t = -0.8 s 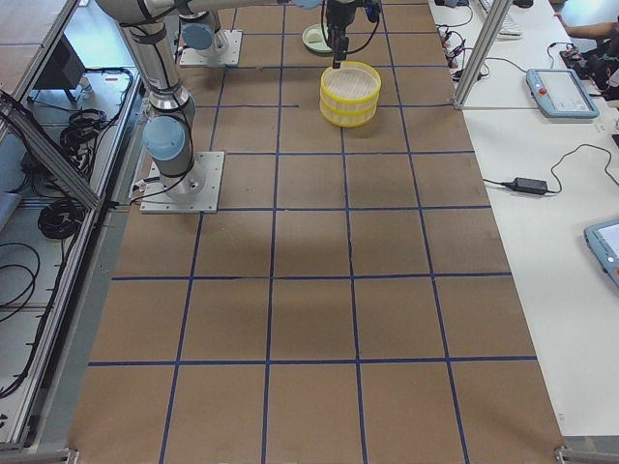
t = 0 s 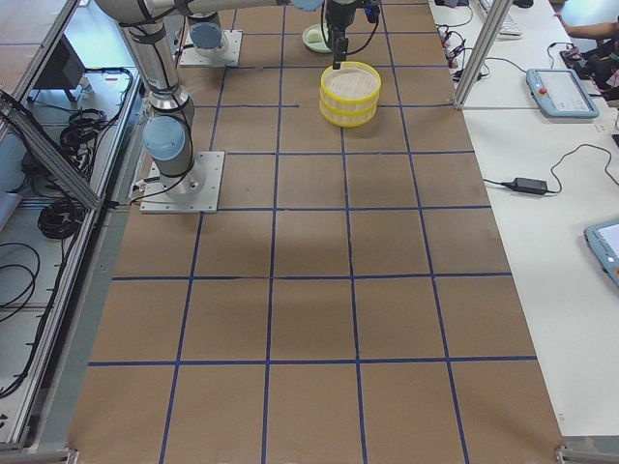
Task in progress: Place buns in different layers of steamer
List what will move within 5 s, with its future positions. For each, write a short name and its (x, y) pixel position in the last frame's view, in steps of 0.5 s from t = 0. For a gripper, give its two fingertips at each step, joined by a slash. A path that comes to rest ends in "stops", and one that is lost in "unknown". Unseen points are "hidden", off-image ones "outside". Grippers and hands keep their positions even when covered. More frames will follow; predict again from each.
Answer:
yellow steamer layer: (350, 86) (350, 86) (350, 86) (350, 86) (351, 82) (352, 85) (352, 107) (353, 108) (354, 102) (356, 85) (354, 80)
right gripper: (336, 70)/(337, 64) (353, 87)/(353, 81) (355, 97)/(355, 91) (356, 106)/(356, 101) (356, 103)/(356, 99) (358, 104)/(358, 101) (366, 126)/(366, 122) (365, 126)/(365, 122) (364, 121)/(364, 117) (362, 105)/(362, 101) (358, 98)/(358, 94)
left gripper: outside outside outside (322, 22)/(332, 22) (317, 29)/(326, 29) (318, 43)/(326, 43) (336, 66)/(343, 66) (340, 78)/(348, 78) (340, 76)/(348, 76) (329, 43)/(337, 43) (325, 39)/(333, 39)

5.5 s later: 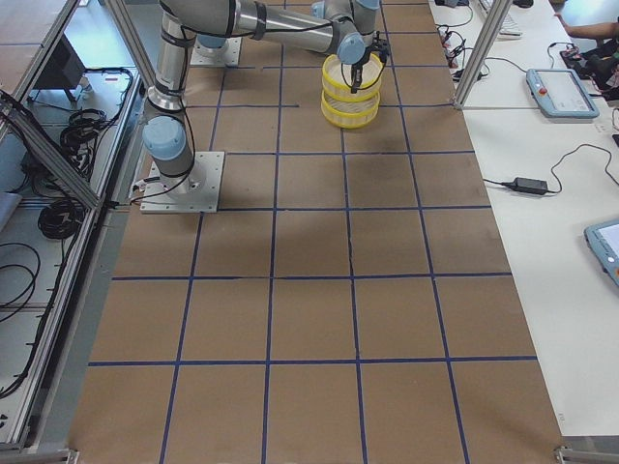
right gripper: (354, 93)/(354, 89) (357, 102)/(357, 99) (356, 105)/(356, 101) (354, 106)/(354, 102) (354, 107)/(354, 102) (355, 109)/(355, 102) (354, 106)/(354, 98) (348, 91)/(348, 84) (342, 78)/(343, 71) (341, 76)/(341, 70) (339, 75)/(340, 68)
left gripper: (322, 38)/(330, 38) (329, 45)/(337, 45) (333, 55)/(341, 55) (336, 65)/(345, 65) (336, 65)/(346, 65) (336, 64)/(347, 64) (336, 64)/(347, 64) outside outside outside outside

